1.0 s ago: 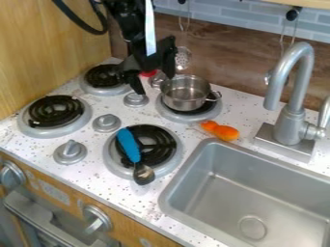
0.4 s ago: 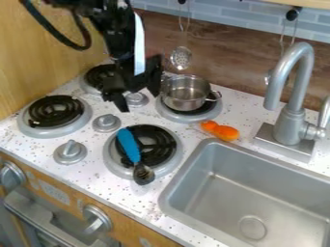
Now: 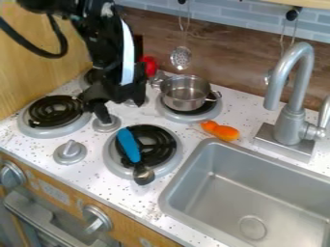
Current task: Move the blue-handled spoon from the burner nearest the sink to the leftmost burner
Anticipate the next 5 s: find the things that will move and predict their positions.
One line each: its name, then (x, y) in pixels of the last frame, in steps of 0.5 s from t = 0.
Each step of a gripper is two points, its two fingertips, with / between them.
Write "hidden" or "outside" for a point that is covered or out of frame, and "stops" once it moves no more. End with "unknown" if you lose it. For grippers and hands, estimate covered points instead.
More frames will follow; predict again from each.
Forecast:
blue-handled spoon: (135, 156) (135, 156) (135, 156) (135, 154) (137, 145) (142, 94) (111, 86) (74, 89) (50, 89) (48, 102) (49, 110)
black robot gripper: (107, 123)/(140, 106) (114, 137)/(146, 122) (120, 152)/(152, 138) (120, 155)/(146, 145) (122, 147)/(142, 138) (127, 93)/(143, 84) (94, 89)/(108, 78) (56, 93)/(66, 83) (34, 93)/(41, 83) (33, 108)/(38, 96) (32, 121)/(37, 107)

